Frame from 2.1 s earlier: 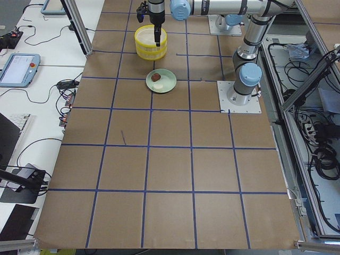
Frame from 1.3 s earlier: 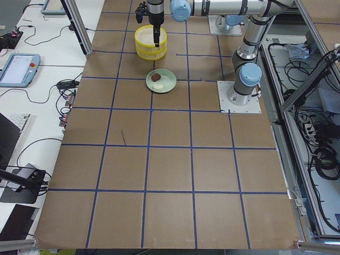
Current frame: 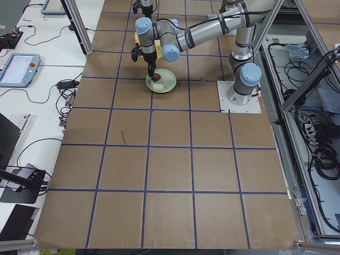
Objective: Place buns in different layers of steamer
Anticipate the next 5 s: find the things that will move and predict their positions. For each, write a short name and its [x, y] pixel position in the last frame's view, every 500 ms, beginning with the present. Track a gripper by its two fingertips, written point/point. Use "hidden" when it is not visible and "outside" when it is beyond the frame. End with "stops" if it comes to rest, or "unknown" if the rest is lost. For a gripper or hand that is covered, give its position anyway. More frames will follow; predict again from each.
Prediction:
white bun: [158, 87] [158, 87] [158, 87] [158, 86] [157, 86] [157, 86] [157, 86] [157, 86] [157, 86] [158, 86] [155, 80]
yellow steamer layer: [151, 38] [151, 36] [152, 31] [156, 14] [159, 0] stops
robot's left gripper: [154, 79]/[155, 68] [152, 88]/[153, 78] [155, 92]/[156, 83] [154, 90]/[154, 87] [153, 89]/[154, 87] [151, 89]/[152, 83] [153, 87]/[153, 85] [153, 88]/[153, 83] [155, 89]/[155, 79] [157, 89]/[157, 81] [156, 85]/[156, 85]
robot's right gripper: [149, 32]/[150, 25] [150, 30]/[151, 27] [153, 24]/[153, 23] [156, 5]/[156, 4] outside outside stops

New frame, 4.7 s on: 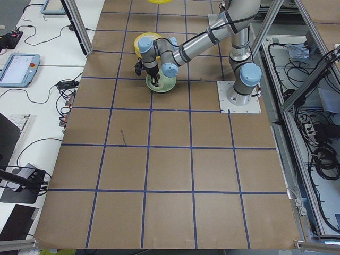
white bun: [158, 86] [153, 76] [149, 66] [147, 54] [145, 41] [144, 42] [142, 43] hidden hidden hidden hidden
yellow steamer layer: [159, 0] [159, 0] [159, 0] [159, 0] [159, 0] [159, 0] [159, 0] [155, 11] [151, 22] [148, 32] [148, 34]
robot's left gripper: [157, 88]/[157, 83] [154, 82]/[154, 81] [146, 59]/[146, 58] [146, 41]/[146, 41] [146, 42]/[146, 38] [146, 44]/[146, 33] [146, 45]/[147, 34] [140, 56]/[141, 46] [143, 72]/[145, 61] [149, 82]/[151, 72] [152, 83]/[152, 73]
robot's right gripper: outside outside outside outside outside outside outside outside [153, 3]/[153, 2] [151, 24]/[151, 23] [151, 29]/[151, 28]

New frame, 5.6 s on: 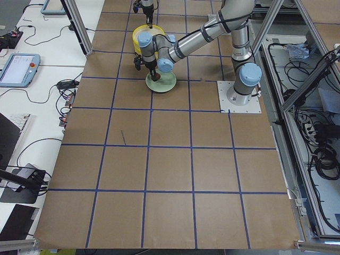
brown bun: [156, 77] [154, 76] [152, 70] [151, 63] [150, 57] [150, 50] [150, 46] [150, 41] [149, 38] stops
robot's left gripper: [155, 81]/[154, 73] [154, 78]/[153, 76] [151, 70]/[150, 69] [150, 63]/[149, 62] [148, 54]/[148, 53] [148, 50]/[148, 49] [149, 49]/[148, 48] [149, 45]/[149, 44] [149, 38]/[149, 38] [148, 36]/[147, 34] [150, 37]/[145, 29]
robot's right gripper: [151, 29]/[152, 28] [152, 28]/[152, 28] [152, 28]/[152, 28] [152, 28]/[152, 28] [152, 29]/[153, 28] [150, 30]/[152, 23] [149, 10]/[152, 3] outside stops

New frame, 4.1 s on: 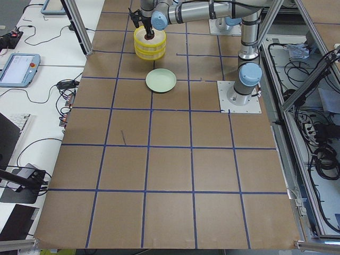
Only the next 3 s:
robot's left gripper: [149, 37]/[148, 36] [148, 36]/[147, 33] [150, 37]/[145, 27] [148, 43]/[147, 32] [149, 52]/[149, 40] [155, 56]/[155, 45] [156, 56]/[155, 45]

